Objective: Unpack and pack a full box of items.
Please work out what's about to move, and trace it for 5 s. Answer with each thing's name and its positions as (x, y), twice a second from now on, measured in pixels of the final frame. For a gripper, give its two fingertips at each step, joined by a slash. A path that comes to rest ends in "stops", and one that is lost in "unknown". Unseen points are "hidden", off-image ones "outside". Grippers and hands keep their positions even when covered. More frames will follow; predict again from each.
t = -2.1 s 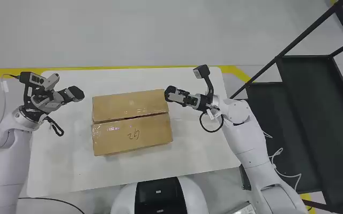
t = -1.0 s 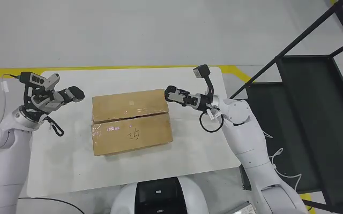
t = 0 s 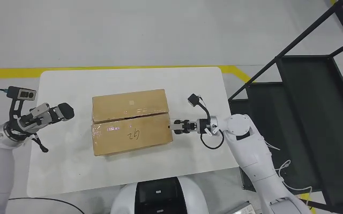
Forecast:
robot's left gripper: (74, 108)/(45, 106) (74, 106)/(44, 105) (72, 105)/(42, 104) (74, 105)/(44, 104) (75, 106)/(45, 105) (75, 106)/(44, 105) (73, 108)/(41, 106) (71, 107)/(38, 105) (75, 108)/(43, 106) stops
robot's right gripper: (170, 127)/(174, 127) (163, 121)/(168, 119) (172, 111)/(168, 113) (172, 140)/(161, 143) (165, 160)/(156, 161) (172, 129)/(173, 128) (163, 125)/(169, 121) (163, 127)/(159, 125) (148, 180)/(153, 170) (147, 185)/(161, 170) (148, 185)/(165, 164)

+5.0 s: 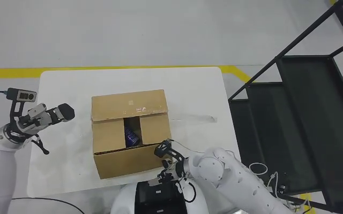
robot's left gripper: (75, 108)/(42, 107) (76, 108)/(41, 107) (82, 124)/(45, 124) (97, 135)/(79, 134) (98, 131)/(84, 130) (104, 122)/(86, 118) (100, 102)/(74, 99) (104, 80)/(80, 71) (103, 87)/(88, 72) (84, 72)/(63, 58) (74, 89)/(35, 78)
robot's right gripper: (148, 185)/(165, 164) (142, 176)/(156, 157) (152, 136)/(159, 128) (159, 115)/(166, 113) (159, 115)/(166, 113) (159, 115)/(166, 113) (159, 115)/(166, 113) (159, 115)/(166, 113) (159, 115)/(166, 113) (159, 115)/(166, 113) (143, 125)/(151, 123)

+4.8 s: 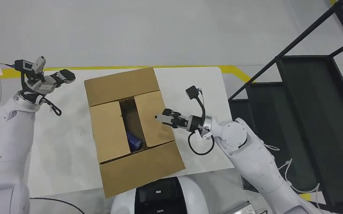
brown cardboard box: (132, 128) (132, 128) (132, 128) (132, 130) (132, 132) (133, 134) (136, 135) (140, 136) stops
blue WD-40 spray can: (124, 135) (124, 135) (124, 135) (124, 138) (124, 140) (124, 142) (127, 143) stops
robot's left gripper: (73, 71)/(40, 58) (72, 110)/(25, 103) (73, 115)/(24, 109) (87, 122)/(63, 113) (78, 104)/(50, 95) (74, 108)/(37, 96) (72, 139)/(48, 118) (60, 130)/(28, 117) (51, 121)/(11, 111) (45, 111)/outside (81, 142)/(49, 127)
robot's right gripper: (157, 117)/(162, 115) (123, 141)/(137, 137) (121, 142)/(135, 138) (108, 159)/(126, 153) (84, 159)/(99, 146) (60, 175)/(78, 159) (75, 161)/(94, 144) (100, 120)/(122, 108) (110, 112)/(132, 102) (127, 104)/(146, 98) (161, 102)/(176, 100)

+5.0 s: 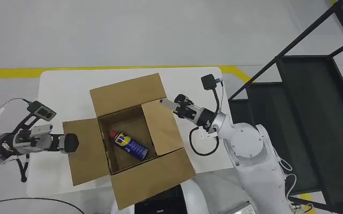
brown cardboard box: (140, 136) (140, 136) (140, 136) (144, 132) (147, 130) stops
blue WD-40 spray can: (129, 144) (129, 144) (129, 144) (132, 140) (136, 135) stops
robot's left gripper: (81, 142)/(49, 127) (81, 172)/(78, 157) (95, 156)/(94, 146) (106, 137)/(102, 126) (106, 117)/(100, 106) (96, 110)/(69, 102) (132, 122)/(114, 114) (145, 124)/(133, 117) (151, 126)/(153, 120) (156, 125)/(167, 122) (162, 107)/(167, 105)
robot's right gripper: (161, 102)/(176, 100) (161, 102)/(176, 100) (161, 102)/(176, 100) (161, 102)/(176, 100) (161, 102)/(176, 100) (162, 101)/(176, 100) (193, 114)/(197, 117) (198, 136)/(199, 141) (183, 140)/(186, 146) (179, 143)/(183, 149) (175, 148)/(177, 154)

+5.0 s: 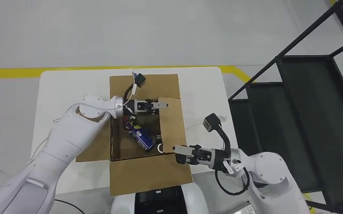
brown cardboard box: (147, 129) (147, 129) (147, 129) (149, 128) (151, 127) (151, 127) (151, 127) (151, 127) (151, 127) (149, 126) (144, 123)
dark metal cylinder: (163, 139) hidden hidden hidden (166, 136) (166, 136) (166, 136) (166, 136) (166, 136) (165, 135) (160, 128)
small white ring: (162, 148) hidden hidden hidden (164, 147) (164, 147) (164, 147) (164, 147) (164, 147) (163, 145) (161, 140)
robot's left gripper: (162, 107)/(167, 105) (182, 105)/(178, 101) (159, 117)/(160, 113) (160, 122)/(165, 121) (174, 107)/(171, 105) (192, 111)/(191, 108) (166, 96)/(163, 92) (122, 107)/(112, 104) (102, 120)/(87, 116) (84, 128)/(63, 121) (76, 133)/(50, 127)
robot's right gripper: (175, 148)/(177, 154) (161, 158)/(168, 162) (174, 151)/(179, 156) (176, 153)/(181, 158) (169, 159)/(175, 162) (169, 155)/(180, 159) (193, 147)/(208, 154) (192, 144)/(204, 153) (191, 138)/(204, 148) (182, 139)/(199, 146) (156, 130)/(174, 129)

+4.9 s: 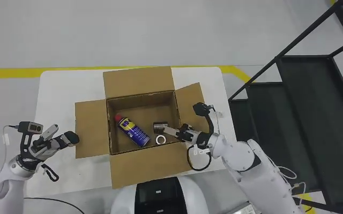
blue WD-40 spray can: (132, 131) (132, 131) (132, 131) (132, 131) (132, 131) (132, 131) (132, 131) (132, 131) (135, 120) (138, 115) (156, 111)
robot's left gripper: (79, 133)/(54, 126) (71, 132)/(43, 128) stops
robot's right gripper: (163, 129)/(181, 129) (132, 140)/(155, 131) (130, 141)/(154, 130) (131, 148)/(155, 132) (120, 147)/(142, 128) (124, 146)/(145, 126) (125, 147)/(145, 127) (130, 140)/(140, 131) (132, 130)/(143, 121) (138, 128)/(148, 117) (148, 115)/(159, 105)

